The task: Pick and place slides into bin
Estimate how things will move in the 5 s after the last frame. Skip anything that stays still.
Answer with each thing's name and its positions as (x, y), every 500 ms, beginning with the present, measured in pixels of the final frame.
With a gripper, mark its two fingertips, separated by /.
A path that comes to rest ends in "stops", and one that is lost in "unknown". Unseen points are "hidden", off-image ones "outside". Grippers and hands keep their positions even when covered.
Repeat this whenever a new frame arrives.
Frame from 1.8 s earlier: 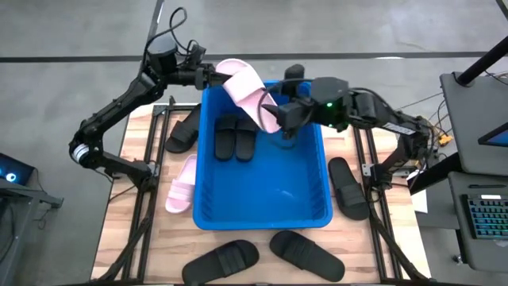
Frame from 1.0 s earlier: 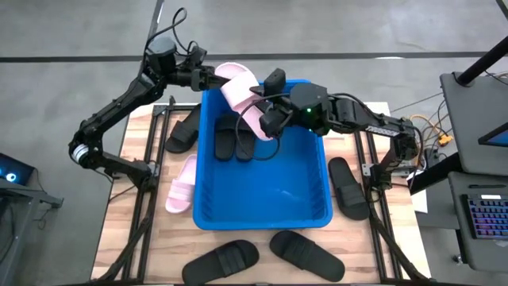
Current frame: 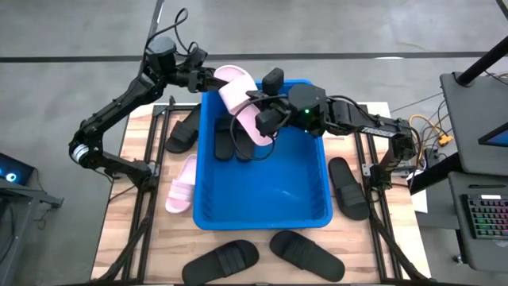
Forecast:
pink slide sandal: (245, 104) (248, 101) (254, 105) (260, 109) (268, 117) (279, 129) (284, 133) (286, 134) (288, 136) (292, 134) (294, 135)
robot's left gripper: (231, 85)/(230, 85) (230, 82)/(226, 86) (216, 69)/(211, 74) (202, 65)/(197, 72) (183, 68)/(177, 79) (180, 71)/(174, 82) (181, 71)/(175, 81) (180, 72)/(174, 82) (181, 72)/(174, 82) (181, 72)/(175, 82) (185, 75)/(179, 85)
robot's right gripper: (248, 93)/(248, 92) (251, 90)/(251, 90) (260, 89)/(260, 89) (262, 91)/(262, 91) (270, 100)/(270, 100) (281, 115)/(281, 115) (279, 119)/(279, 119) (287, 122)/(287, 122) (289, 122)/(290, 122) (292, 125)/(294, 120) (286, 121)/(290, 114)

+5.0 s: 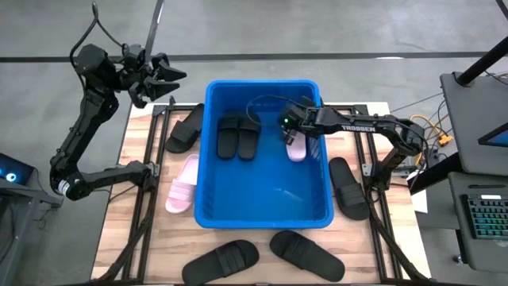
robot's left gripper: (185, 75)/(179, 85) (181, 76)/(175, 86) (177, 77)/(171, 88) (175, 78)/(168, 90) (175, 79)/(168, 90) (180, 81)/(173, 91) (177, 88)/(171, 99) (177, 100)/(172, 104) (157, 81)/(158, 83) (147, 72)/(150, 73) (173, 62)/(176, 64)
robot's right gripper: (286, 121)/(290, 114) (277, 123)/(277, 122) (277, 126)/(277, 126) (281, 122)/(281, 122) (267, 107)/(267, 107) (252, 97)/(252, 93) (272, 105)/(272, 100) (291, 101)/(291, 98) (306, 102)/(306, 99) (307, 101)/(307, 98) (307, 97)/(308, 94)

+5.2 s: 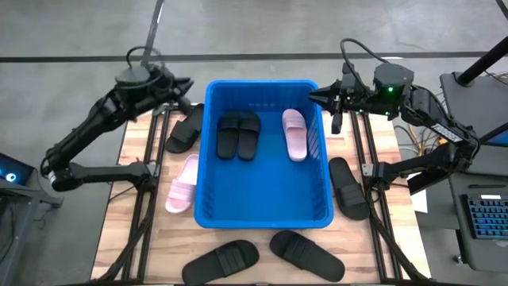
pink slide sandal: (183, 184) (183, 184) (183, 184) (183, 184) (183, 184) (183, 186) (183, 187) (182, 183) (179, 176) (176, 169) (179, 141)
robot's left gripper: (189, 77)/(191, 79) (179, 134)/(180, 136) (182, 164)/(184, 169) (175, 175)/(176, 180) (175, 178)/(178, 182) (180, 179)/(183, 183) (180, 183)/(183, 187) (178, 185)/(181, 188) (177, 187)/(177, 187) (176, 175)/(176, 175) (174, 159)/(174, 159)

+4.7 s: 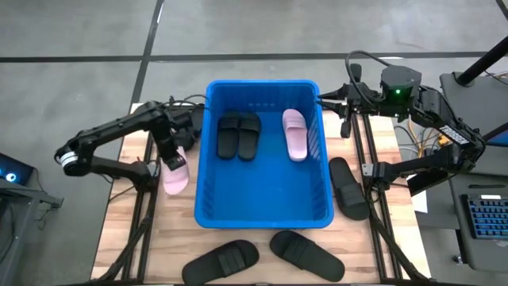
pink slide sandal: (175, 166) (183, 125) (191, 84) (204, 57) (225, 50) (237, 45) (237, 42) (238, 41) (243, 46) (251, 51) (258, 55)
robot's left gripper: (173, 167)/(173, 167) (174, 151)/(174, 151) (182, 103)/(182, 103) (210, 62)/(210, 62) (228, 57)/(228, 57) (235, 55)/(235, 55) (233, 49)/(233, 49) (233, 52)/(233, 52) (243, 59)/(243, 59) (242, 66)/(242, 66) (233, 66)/(231, 78)
robot's right gripper: (316, 102)/(317, 99) (316, 102)/(316, 99) (313, 106)/(314, 103) (296, 97)/(297, 92) (284, 78)/(290, 65) (275, 69)/(281, 57) (276, 67)/(282, 55) (276, 66)/(282, 54) (275, 64)/(281, 53) (278, 58)/(282, 52) (287, 52)/(288, 51)

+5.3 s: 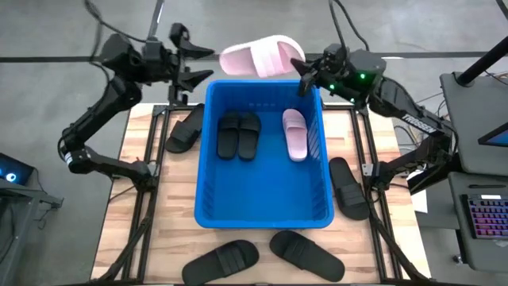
pink slide sandal: (263, 57) (269, 71) (275, 85) (278, 95) (277, 97) (277, 98) (277, 101) (277, 106) (276, 116) (274, 130) (273, 133)
robot's left gripper: (213, 52)/(212, 69) (224, 65)/(225, 83) (259, 84)/(259, 99) (274, 79)/(272, 89) (281, 82)/(281, 90) (282, 86)/(282, 86) (275, 79)/(275, 79) (279, 86)/(279, 86) (279, 103)/(279, 103) (276, 117)/(276, 117) (272, 117)/(272, 117)
robot's right gripper: (293, 58)/(294, 57) (293, 82)/(293, 82) (299, 82)/(300, 82) (301, 83)/(301, 83) (301, 84)/(302, 85) (301, 86)/(302, 86) (305, 79)/(309, 76) (314, 72)/(319, 69) (317, 69)/(322, 65) stops

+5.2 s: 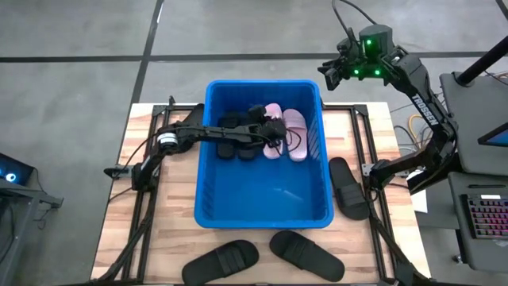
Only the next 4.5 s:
robot's left gripper: (270, 116)/(270, 116) (272, 119)/(272, 119) (271, 120)/(271, 120) (268, 121)/(268, 121) (267, 119)/(270, 124) (272, 121)/(277, 133) (280, 118)/(286, 130) (284, 122)/(285, 124) (284, 123)/(284, 123) (275, 123)/(275, 123)

